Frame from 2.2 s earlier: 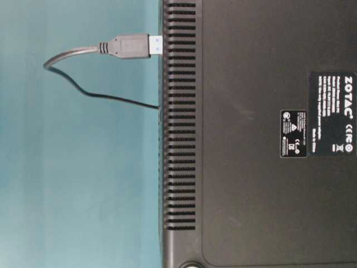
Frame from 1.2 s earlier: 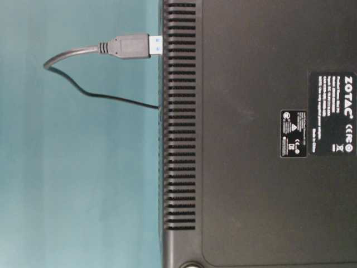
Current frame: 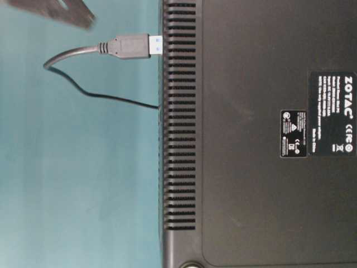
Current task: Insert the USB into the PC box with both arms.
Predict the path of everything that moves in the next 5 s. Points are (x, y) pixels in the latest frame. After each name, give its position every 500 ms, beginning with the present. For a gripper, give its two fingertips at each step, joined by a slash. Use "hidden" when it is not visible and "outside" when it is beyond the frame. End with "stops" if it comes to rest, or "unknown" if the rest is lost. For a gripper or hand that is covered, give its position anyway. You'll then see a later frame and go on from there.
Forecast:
black USB plug with cable: (132, 46) (132, 46) (132, 46) (132, 46) (132, 46) (132, 47) (129, 68) (125, 94) (121, 121) (123, 120) (125, 120)
black robot gripper: (47, 7)/(92, 23) (86, 33)/(108, 36) (120, 38)/(133, 40) (127, 41)/(138, 45) (129, 50)/(138, 53) (129, 53)/(134, 54) (125, 74)/(129, 74) (121, 100)/(125, 99) (117, 126)/(121, 124) (120, 126)/(125, 123) (124, 125)/(128, 123)

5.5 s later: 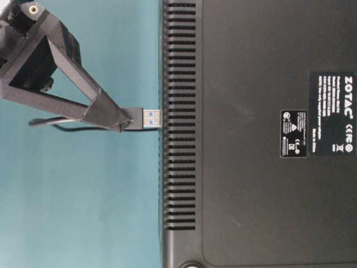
black USB plug with cable: (127, 119) (132, 117) (137, 120) (140, 118) stops
black robot gripper: (127, 125)/(132, 122) (133, 124)/(138, 121) (139, 126)/(143, 123) (143, 125)/(148, 122) (144, 125)/(149, 122) (140, 124)/(145, 121) (122, 125)/(129, 120) (110, 137)/(115, 131) (110, 133)/(115, 129) (111, 135)/(117, 130) (103, 134)/(111, 131)

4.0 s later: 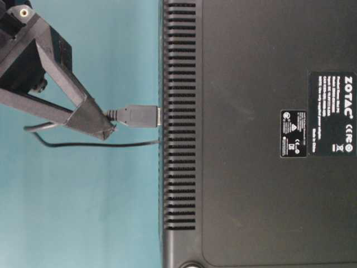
black robot gripper: (110, 133)/(115, 129) (111, 136)/(117, 130) (101, 134)/(110, 131) (102, 130)/(111, 127) (111, 126)/(117, 122) (116, 124)/(121, 120) (116, 126)/(122, 121) stops

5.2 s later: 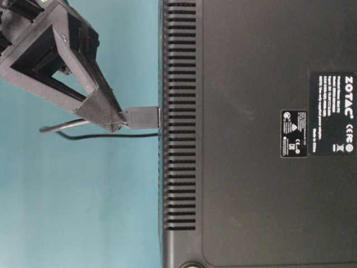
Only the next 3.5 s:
black robot gripper: (118, 126)/(124, 122) (119, 128)/(124, 122) (121, 119)/(127, 116) (120, 116)/(132, 110) (66, 72)/(88, 77) (49, 32)/(74, 43) (49, 0)/(75, 6) outside

